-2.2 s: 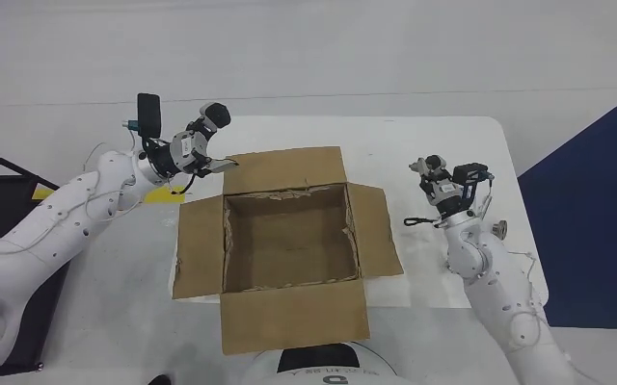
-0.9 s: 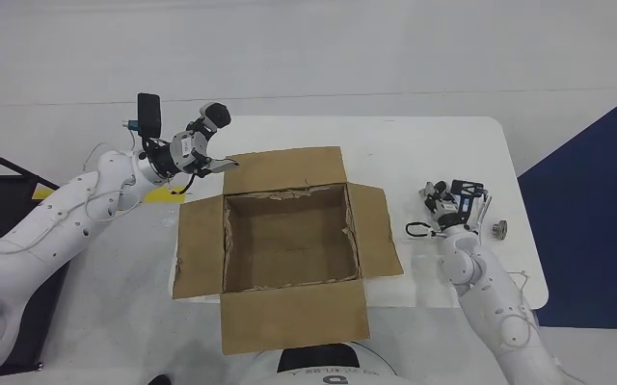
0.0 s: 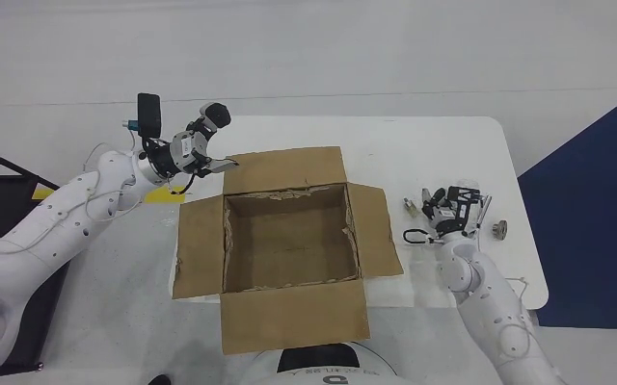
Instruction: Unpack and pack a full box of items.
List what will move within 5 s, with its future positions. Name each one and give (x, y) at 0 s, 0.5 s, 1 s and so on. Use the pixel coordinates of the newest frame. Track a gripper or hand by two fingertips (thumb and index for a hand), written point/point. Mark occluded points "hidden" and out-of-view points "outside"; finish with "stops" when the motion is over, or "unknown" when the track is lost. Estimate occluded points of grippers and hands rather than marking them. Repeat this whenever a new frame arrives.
small cylindrical metal fitting: (411, 207) (400, 212) (399, 213) (403, 211) (408, 208) (418, 204) (428, 198) (437, 192) (443, 190) (443, 190) hidden
robot's left gripper: (224, 104)/(236, 164) (224, 104)/(236, 164) (172, 87)/(179, 127) (148, 132)/(146, 147) (146, 162)/(148, 149) (159, 173)/(161, 156) stops
robot's right gripper: (419, 188)/(434, 189) (422, 180)/(453, 184) (419, 182)/(457, 187) (419, 182)/(457, 187) (411, 191)/(449, 191) (405, 207)/(440, 197) (405, 207)/(440, 197) (405, 207)/(440, 197) (406, 206)/(441, 196) (410, 181)/(452, 180) (414, 178)/(458, 185)

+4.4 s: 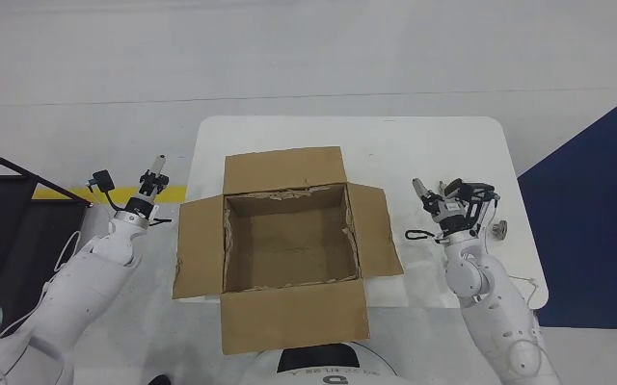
small cylindrical metal fitting: (443, 190) hidden hidden hidden hidden hidden hidden (433, 175) hidden hidden hidden
robot's right gripper: (410, 181)/(452, 180) (412, 177)/(456, 184) (410, 173)/(457, 178) (409, 175)/(456, 181) (408, 178)/(454, 185) (421, 186)/(433, 187) (422, 175)/(441, 179) (425, 162)/(450, 167) (425, 154)/(457, 162) (422, 158)/(447, 164) (423, 160)/(446, 164)

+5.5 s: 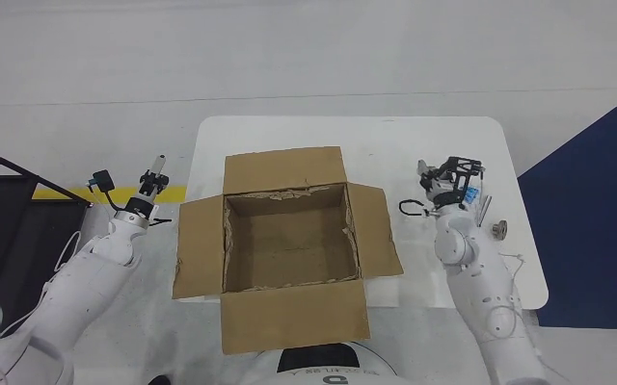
open cardboard box: (289, 243) (289, 243) (289, 243) (289, 243) (277, 252) stops
small cylindrical metal fitting: (423, 171) (394, 185) (393, 179) (367, 175) (374, 182) (387, 182) hidden hidden hidden (416, 167) (377, 181)
robot's right gripper: (417, 160)/(439, 163) (389, 176)/(402, 172) (385, 170)/(386, 169) (356, 167)/(357, 167) (337, 187)/(353, 182) (362, 186)/(397, 182) (375, 167)/(421, 167) (386, 168)/(423, 171) (406, 170)/(416, 171) (413, 166)/(417, 167) (384, 169)/(386, 167)

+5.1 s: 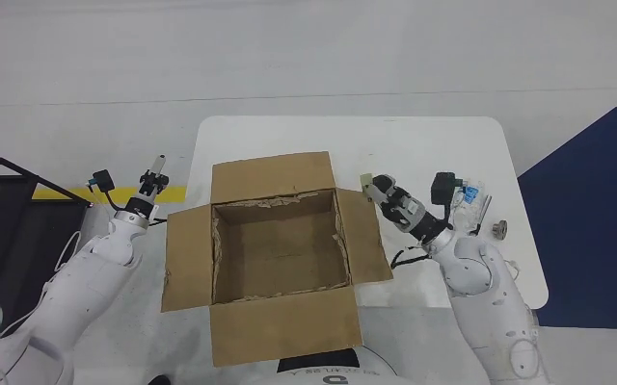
open cardboard box: (279, 252) (279, 252) (283, 245) (287, 237) (303, 226) (310, 222) stops
small cylindrical metal fitting: (367, 184) (309, 211) (296, 214) (282, 218) (292, 209) (300, 201) stops
robot's right gripper: (366, 185)/(368, 182) (307, 214)/(309, 211) (282, 230)/(297, 212) (290, 216)/(315, 197) (315, 184)/(350, 170) (336, 170)/(372, 156) (344, 172)/(386, 155) (448, 169)/(490, 181) (476, 179)/(516, 199) (496, 212)/(541, 238) (495, 219)/(508, 224)

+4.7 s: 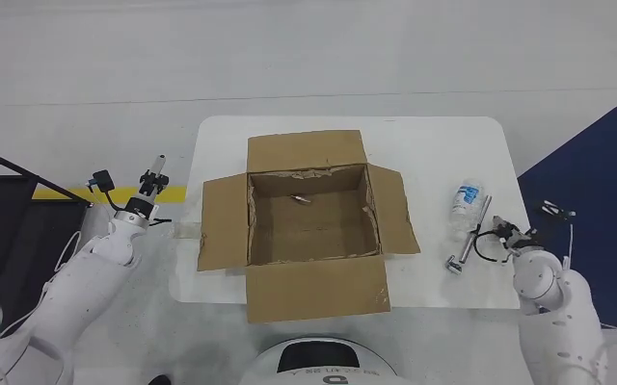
round metal flange: (499, 230) (501, 229) (493, 216) (490, 217) (408, 215) (347, 209) (328, 203) (320, 207) (311, 214) stops
robot's right gripper: (490, 214)/(528, 232) (502, 221)/(503, 222) (503, 205)/(503, 206) (501, 206)/(501, 207) (410, 196)/(410, 196) (335, 198)/(336, 198) (321, 195)/(322, 195) (307, 202)/(330, 192) (406, 176)/(423, 171) (472, 207)/(492, 214) (449, 247)/(468, 250)

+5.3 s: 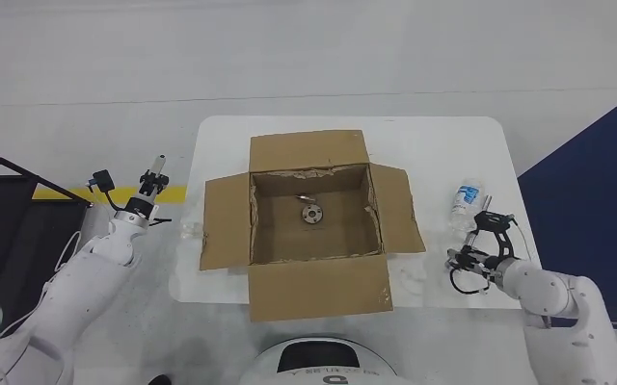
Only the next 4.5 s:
metal elbow fitting: (453, 265) (453, 265) (452, 260) (442, 231) (409, 215) (377, 200) (345, 184) (347, 193) (348, 203) (350, 213)
robot's right gripper: (445, 250)/(459, 252) (444, 252)/(455, 254) (450, 250)/(451, 250) (445, 219)/(445, 219) (376, 220)/(376, 220) (336, 173)/(336, 173) (338, 175)/(344, 174) (384, 149)/(405, 147) (519, 176)/(537, 193) (489, 215)/(525, 232)

